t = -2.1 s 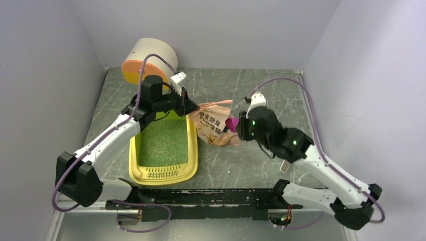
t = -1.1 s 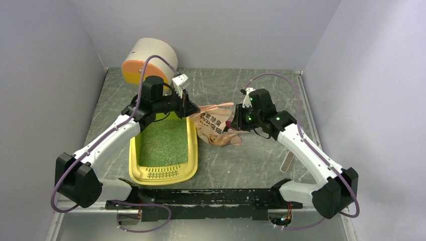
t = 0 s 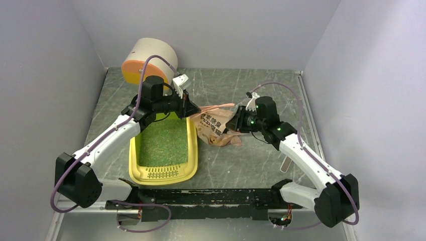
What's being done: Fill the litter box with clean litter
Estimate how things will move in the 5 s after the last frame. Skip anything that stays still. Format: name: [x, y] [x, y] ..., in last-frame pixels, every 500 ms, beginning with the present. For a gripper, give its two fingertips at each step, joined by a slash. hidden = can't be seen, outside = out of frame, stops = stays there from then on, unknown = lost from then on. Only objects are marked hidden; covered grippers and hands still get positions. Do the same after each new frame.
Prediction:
magenta litter scoop: [222, 127] [222, 128] [223, 127] [224, 126] [222, 128] [231, 126] [242, 124] [244, 125] [239, 129] [242, 127] [244, 126]
robot's right gripper: [226, 125]/[229, 125] [225, 129]/[228, 129] [223, 126]/[226, 127] [231, 124]/[235, 124] [222, 128]/[225, 129] [233, 126]/[234, 128] [249, 125]/[248, 127] [252, 127]/[252, 130] [244, 130]/[243, 132] [250, 130]/[249, 133] [254, 131]/[253, 134]

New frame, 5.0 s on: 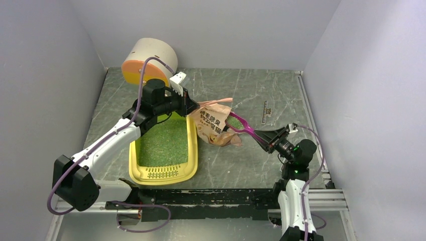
magenta litter scoop: [244, 126] [245, 123] [245, 122] [243, 119] [239, 121] [221, 132] [200, 141] [181, 138] [171, 139] [165, 143] [164, 143]
robot's right gripper: [254, 131]/[253, 134] [257, 126]/[257, 129] [256, 127]/[256, 130] [257, 124]/[256, 126] [254, 125]/[253, 127] [238, 134]/[237, 135] [214, 142]/[215, 143] [190, 141]/[192, 142] [173, 131]/[176, 132] [164, 135]/[168, 135] [172, 150]/[175, 150]

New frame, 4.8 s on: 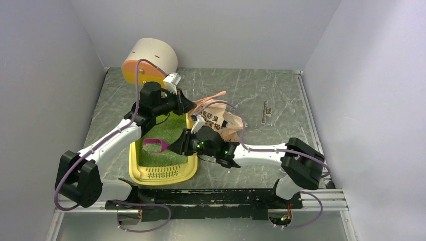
magenta litter scoop: [160, 146] [170, 137] [175, 126] [165, 126] [166, 127] [178, 134] [193, 141] [219, 130] [239, 120] [244, 117] [244, 119]
robot's right gripper: [168, 147]/[171, 146] [183, 150]/[187, 149] [179, 130]/[183, 130] [164, 128]/[168, 127] [170, 130]/[174, 129] [176, 139]/[180, 137] [191, 142]/[194, 140] [226, 131]/[231, 130] [239, 124]/[244, 123] [243, 121]/[247, 120] [252, 121]/[257, 120]

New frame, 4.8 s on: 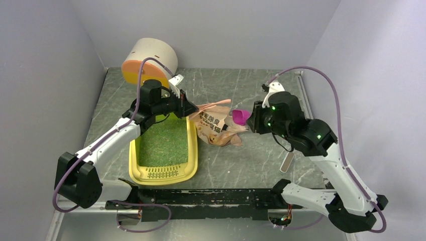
magenta litter scoop: [245, 118] [241, 120] [236, 122] [230, 122] [223, 125] [227, 124] [226, 124] [224, 125] [226, 123] [237, 121] [244, 116]
robot's left gripper: [198, 109]/[199, 109] [198, 108]/[199, 108] [199, 109]/[199, 109] [198, 104]/[205, 113] [203, 112]/[204, 115] [203, 113]/[204, 113] [205, 114]/[205, 115] [206, 114]/[206, 114] [206, 113]/[206, 113] [202, 109]/[203, 110] [201, 108]/[201, 108]
robot's right gripper: [249, 120]/[253, 120] [247, 128]/[252, 127] [237, 123]/[241, 123] [230, 125]/[234, 124] [223, 132]/[227, 131] [230, 125]/[233, 125] [231, 126]/[235, 126] [223, 126]/[227, 126] [231, 121]/[232, 123] [246, 121]/[245, 123] [255, 118]/[255, 119]

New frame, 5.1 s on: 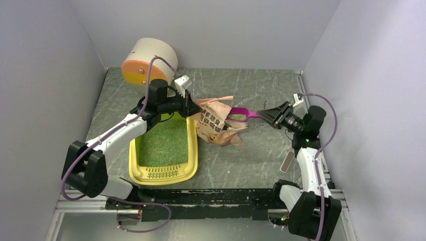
magenta litter scoop: [246, 114] [233, 123] [227, 123] [220, 121] [223, 119] [224, 121] [226, 124] [234, 123] [239, 124] stops
robot's right gripper: [258, 112]/[258, 114] [231, 118]/[234, 118] [228, 119]/[232, 119] [221, 118]/[225, 118] [220, 113]/[224, 113] [223, 117]/[226, 118] [229, 119]/[229, 121] [243, 119]/[243, 121] [251, 120]/[251, 122] [251, 113]/[252, 116] [247, 118]/[248, 120]

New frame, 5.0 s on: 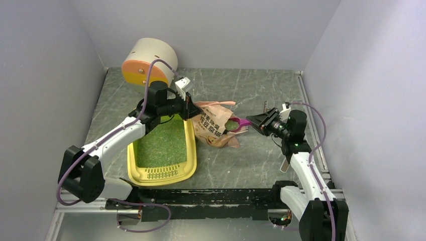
robot's left gripper: [203, 110]/[203, 111] [202, 111]/[202, 111] [202, 111]/[202, 111] [201, 111]/[201, 111] [200, 110]/[200, 110] [200, 110]/[200, 110] [200, 110]/[200, 111] [199, 109]/[199, 110] [198, 110]/[198, 110] [195, 110]/[195, 110] [194, 109]/[194, 110]
robot's right gripper: [247, 118]/[248, 120] [252, 119]/[252, 122] [252, 117]/[252, 120] [254, 115]/[254, 118] [253, 117]/[253, 120] [248, 120]/[247, 124] [250, 119]/[249, 122] [254, 121]/[253, 124] [256, 120]/[256, 123] stops

